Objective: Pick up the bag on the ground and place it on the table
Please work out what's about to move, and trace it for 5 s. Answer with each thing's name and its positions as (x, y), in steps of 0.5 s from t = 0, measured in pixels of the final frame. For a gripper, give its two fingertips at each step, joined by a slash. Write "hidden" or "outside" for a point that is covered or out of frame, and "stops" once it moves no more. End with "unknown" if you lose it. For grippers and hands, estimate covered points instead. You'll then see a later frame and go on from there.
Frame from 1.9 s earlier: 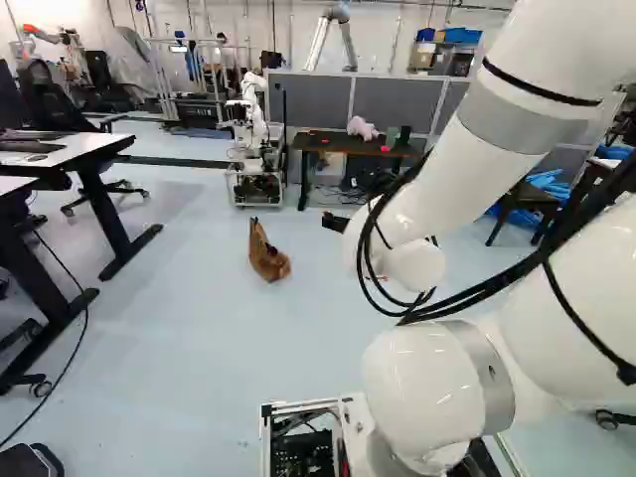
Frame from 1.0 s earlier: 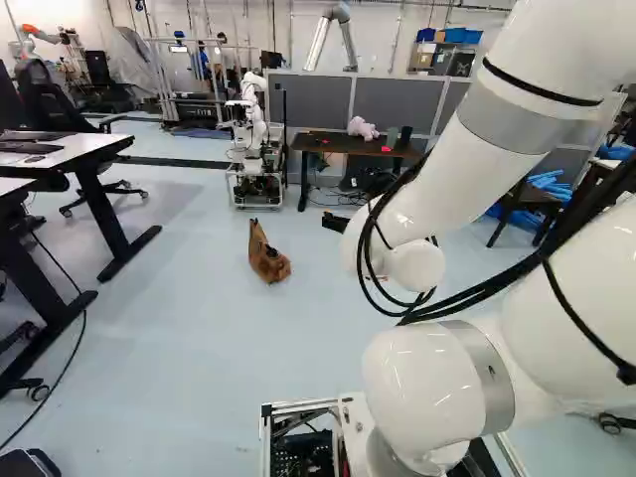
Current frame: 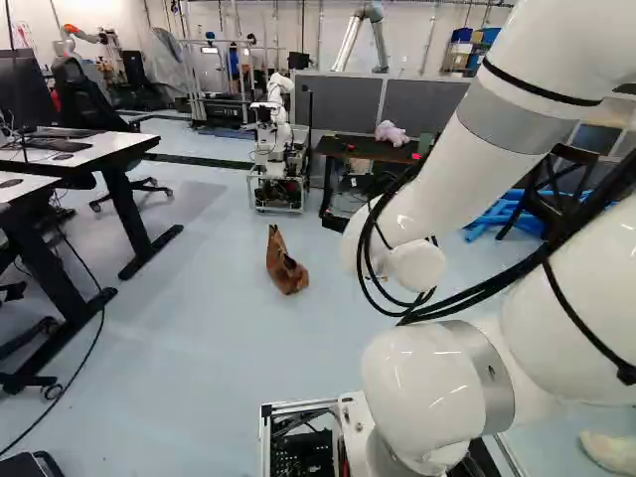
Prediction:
brown paper bag: (284, 264) (284, 273) (289, 281) (300, 289) (312, 297) (325, 305) (331, 314) (333, 319) stops
robot's right gripper: (329, 214)/(372, 213) (329, 214)/(372, 213) (329, 214)/(372, 213) (329, 214)/(372, 213) (329, 214)/(372, 213) (329, 214)/(372, 213) (329, 214)/(372, 213) (328, 212)/(371, 211) (326, 212)/(368, 210) (323, 212)/(362, 211) (320, 220)/(357, 219)

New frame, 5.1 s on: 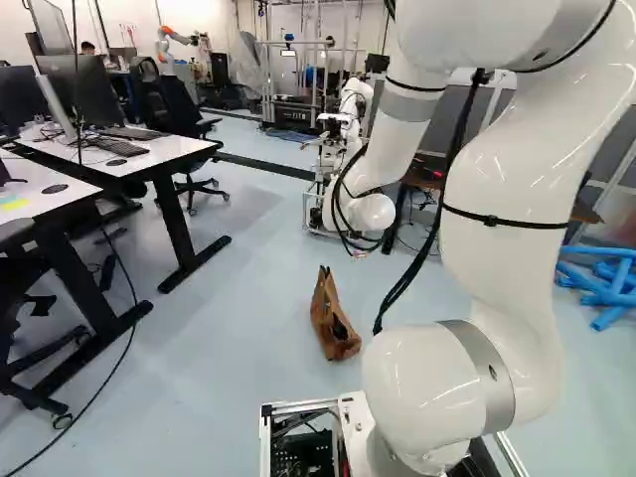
robot's right gripper: (320, 222)/(356, 220) (314, 232)/(348, 230) (312, 246)/(346, 244) (312, 258)/(345, 256) (314, 266)/(346, 263) (315, 273)/(346, 271) (316, 280)/(347, 278) (315, 282)/(345, 280) (315, 289)/(345, 287) (315, 299)/(343, 292) (315, 305)/(342, 297)

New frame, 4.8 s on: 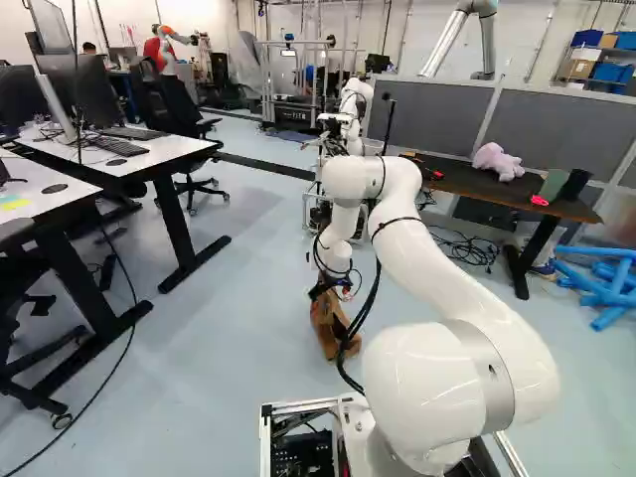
brown paper bag: (333, 319) (333, 319) (333, 319) (332, 320) (330, 320) (326, 319) (322, 317) (323, 315) (324, 312) (325, 309) (327, 305)
robot's right gripper: (315, 303)/(342, 295) (315, 309)/(342, 300) (315, 313)/(341, 305) (318, 313)/(337, 307) (327, 311)/(328, 311) (327, 310)/(328, 310) (328, 307)/(329, 307) (329, 304)/(330, 304) (330, 301)/(331, 301) (331, 298)/(332, 297) (333, 294)/(334, 294)

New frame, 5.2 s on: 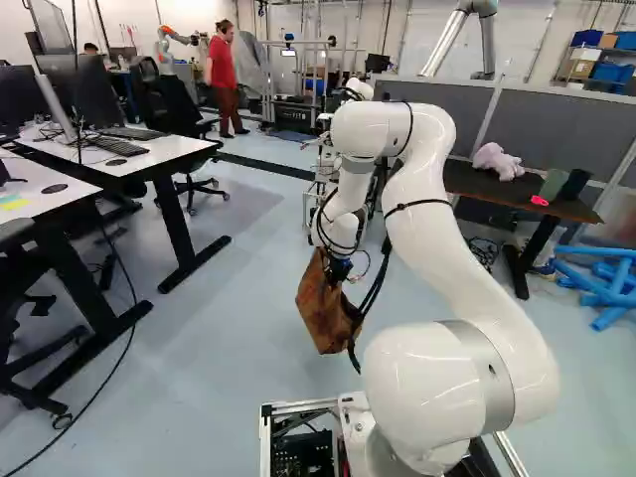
brown paper bag: (327, 304) (328, 300) (329, 298) (331, 302) (333, 301) (332, 300) (333, 289) (334, 288) (338, 285) (342, 280) (346, 273)
robot's right gripper: (333, 293)/(334, 292) (334, 289)/(335, 288) (336, 286)/(337, 286) (338, 288)/(339, 288) (339, 287)/(341, 287) (340, 285)/(341, 285) (341, 278)/(342, 278) (342, 275)/(343, 275) (345, 271)/(347, 271) (350, 265)/(351, 265) (353, 257)/(354, 257)

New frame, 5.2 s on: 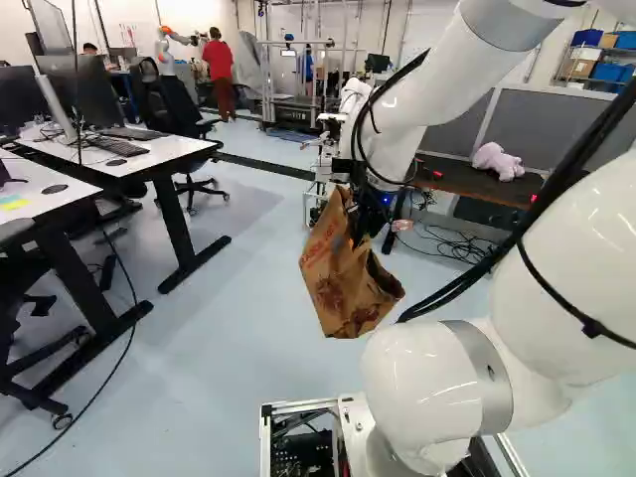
brown paper bag: (347, 269) (348, 260) (349, 251) (351, 243) (352, 236) stops
robot's right gripper: (354, 253)/(355, 253) (353, 241)/(355, 241) (353, 231)/(354, 231) (353, 221)/(355, 221) (354, 214)/(355, 214) stops

